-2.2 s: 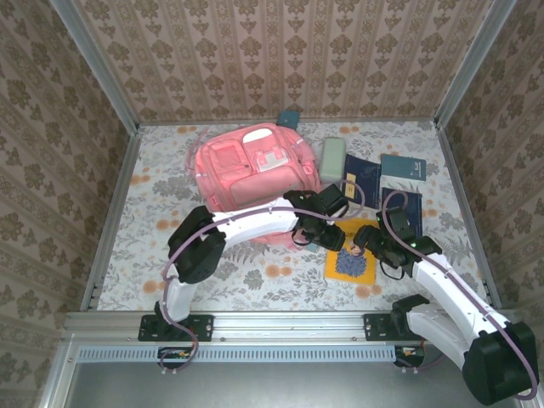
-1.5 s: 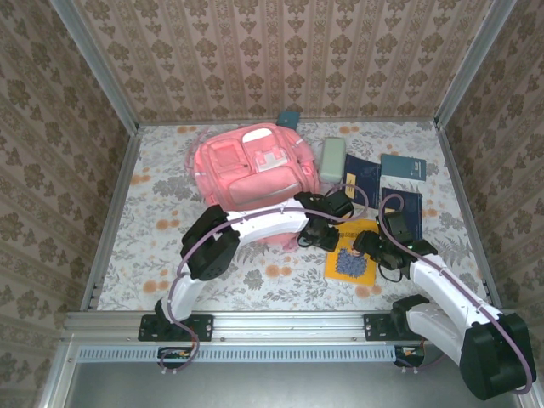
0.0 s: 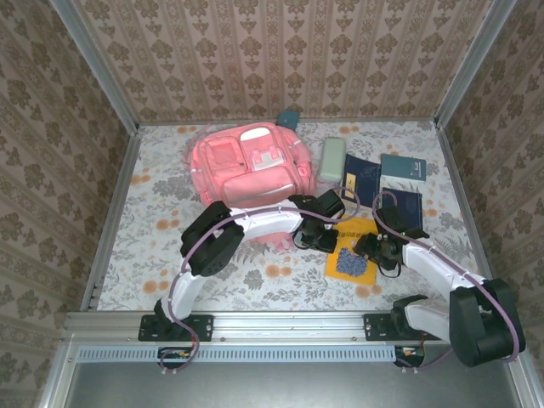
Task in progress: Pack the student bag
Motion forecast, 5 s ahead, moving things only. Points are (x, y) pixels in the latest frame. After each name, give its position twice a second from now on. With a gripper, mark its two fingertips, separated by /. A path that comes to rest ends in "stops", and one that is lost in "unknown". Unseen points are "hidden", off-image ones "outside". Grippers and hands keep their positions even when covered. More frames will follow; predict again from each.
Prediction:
yellow picture book: (353, 251) (345, 239) (337, 228) (343, 231) (346, 215) (343, 208) (342, 207) (337, 202) (312, 189) (282, 173) (264, 164)
light blue stapler: (308, 228) hidden hidden hidden (304, 218) (304, 218) (304, 218) (304, 218) (306, 218) (309, 218) (312, 218)
robot's left gripper: (326, 250)/(329, 250) (316, 241)/(319, 241) (321, 246)/(323, 246) (319, 244)/(322, 245) (294, 196)/(307, 199) (252, 195)/(264, 204) (252, 200)/(262, 210) (256, 198)/(256, 198) (247, 155)/(247, 155) stops
robot's right gripper: (358, 251)/(374, 259) (348, 249)/(358, 256) (335, 231)/(342, 237) (345, 239)/(349, 241) (348, 223)/(351, 225) (344, 216)/(347, 218) (343, 215)/(346, 217) (340, 212)/(343, 214) (321, 191)/(323, 193) (276, 188)/(278, 190) (250, 166)/(252, 168)

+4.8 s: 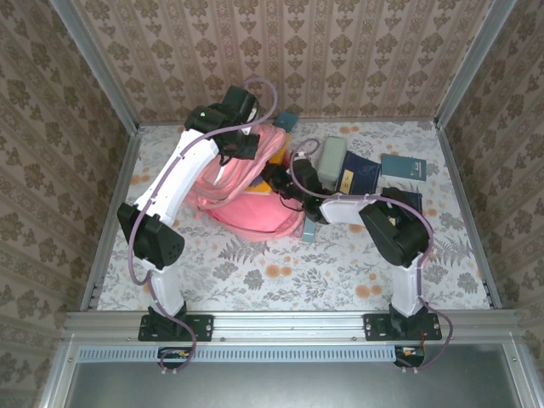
pink backpack: (242, 182) (240, 182) (237, 184) (233, 185) (231, 186) (226, 186) (222, 185) stops
navy book with yellow label: (358, 178) (358, 178) (358, 178) (358, 178) (358, 178) (358, 180) (357, 185) (357, 193) (357, 199) stops
robot's left gripper: (246, 151)/(246, 151) (247, 152)/(247, 152) (242, 156)/(242, 156) (235, 162)/(235, 162) (235, 166)/(235, 166) (234, 175)/(234, 175) (244, 180)/(255, 181) (278, 176)/(289, 177) (320, 183)/(330, 183) (335, 198)/(345, 198) (325, 205)/(336, 205)
robot's right gripper: (261, 170)/(263, 173) (237, 161)/(239, 164) (239, 166)/(249, 176) (259, 176)/(276, 181) (318, 177)/(346, 184) (336, 177)/(361, 186) (337, 187)/(353, 193) (338, 216)/(354, 222) (348, 201)/(365, 208) (361, 203)/(377, 212) (361, 206)/(377, 215)

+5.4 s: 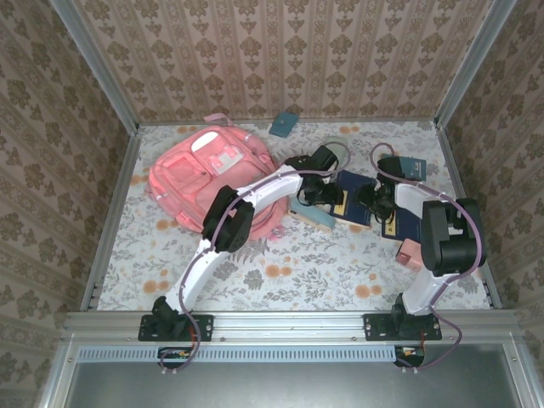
navy book with yellow label: (353, 199) (348, 195) (348, 194) (350, 185) (343, 175) (327, 177) (322, 179) (321, 179) (306, 180) (278, 181) hidden
robot's left gripper: (324, 203)/(338, 203) (325, 201)/(329, 201) (325, 201)/(326, 201) (324, 202)/(329, 202) (279, 167)/(290, 169) (235, 197)/(249, 203) (237, 196)/(252, 206) (241, 204)/(247, 208) (239, 183)/(239, 183) (237, 168)/(237, 168) (236, 165)/(236, 165)
robot's right gripper: (355, 202)/(371, 211) (350, 201)/(366, 210) (346, 196)/(356, 206) (347, 193)/(348, 194) (344, 181)/(345, 182) (325, 188)/(326, 189) (322, 188)/(324, 189) (321, 188)/(323, 189) (307, 188)/(309, 190) (269, 187)/(271, 189) (239, 178)/(240, 180)

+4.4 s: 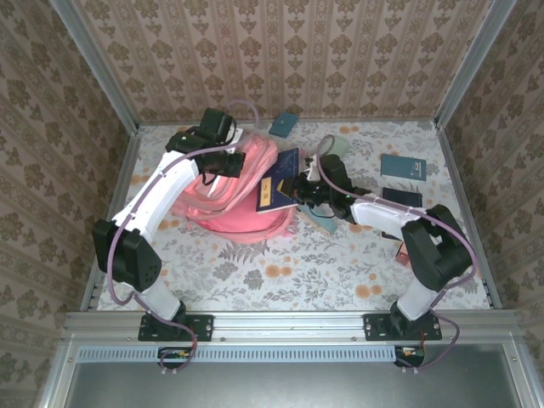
navy book with yellow label: (402, 215) (402, 215) (402, 215) (402, 215) (402, 215) (402, 215) (402, 215) (398, 213) (387, 208) (375, 203) (360, 196)
robot's left gripper: (236, 168)/(237, 168) (235, 166)/(235, 166) (234, 162)/(234, 162) (235, 163)/(235, 163) (237, 174)/(238, 174) (245, 176)/(259, 176) (297, 184)/(318, 188) (310, 186)/(331, 191) (316, 189)/(335, 193) (334, 187)/(349, 191) (335, 191)/(349, 194)
robot's right gripper: (278, 188)/(280, 190) (243, 180)/(244, 182) (228, 164)/(231, 169) (236, 176)/(247, 186) (271, 184)/(286, 192) (344, 191)/(367, 204) (402, 196)/(425, 218) (398, 209)/(416, 229) (362, 204)/(383, 222) (374, 197)/(394, 214) (364, 189)/(383, 203)

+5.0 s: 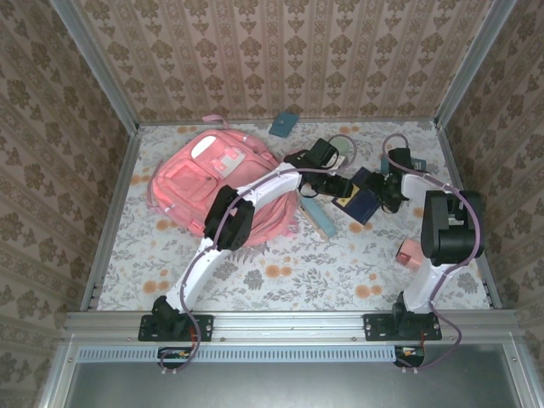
navy book with yellow label: (360, 196) (353, 194) (352, 194) (352, 192) (353, 190) (355, 189) (355, 175) (344, 176) (333, 179) (306, 185) (273, 189)
robot's left gripper: (335, 191)/(349, 194) (325, 186)/(339, 188) (330, 192)/(333, 192) (326, 191)/(329, 191) (333, 198)/(336, 198) (331, 198)/(338, 198) (301, 157)/(316, 159) (251, 194)/(267, 200) (258, 201)/(258, 202) (246, 174)/(246, 174) (241, 162)/(241, 162)
robot's right gripper: (364, 189)/(382, 203) (353, 190)/(372, 203) (355, 192)/(369, 204) (355, 189)/(364, 200) (344, 183)/(350, 192) (351, 195)/(353, 197) (353, 180)/(354, 181) (337, 184)/(339, 186) (331, 187)/(332, 188) (303, 194)/(304, 195) (259, 189)/(260, 191)

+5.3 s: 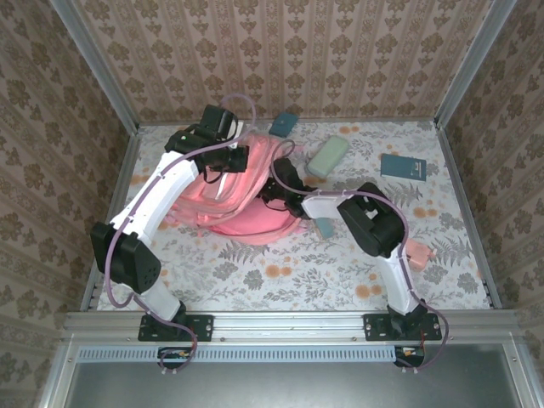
light blue stapler: (318, 217) (318, 217) (318, 217) (318, 217) (318, 217) (318, 217) (318, 216) (310, 206) (280, 193) hidden (268, 184)
robot's left gripper: (244, 163)/(244, 163) (242, 161)/(242, 161) (243, 164)/(243, 164) (244, 174)/(244, 174) (244, 177)/(244, 177) (245, 175)/(245, 175) (245, 175)/(245, 175) (243, 167)/(243, 167) (246, 161)/(246, 161) stops
robot's right gripper: (241, 178)/(242, 180) (235, 174)/(242, 181) (249, 188)/(257, 195) (288, 186)/(300, 191) (319, 197)/(336, 198) (311, 215)/(329, 211) (314, 216)/(322, 214) (315, 203)/(323, 202) (282, 190)/(287, 194) (264, 177)/(268, 183) (266, 186)/(279, 196)

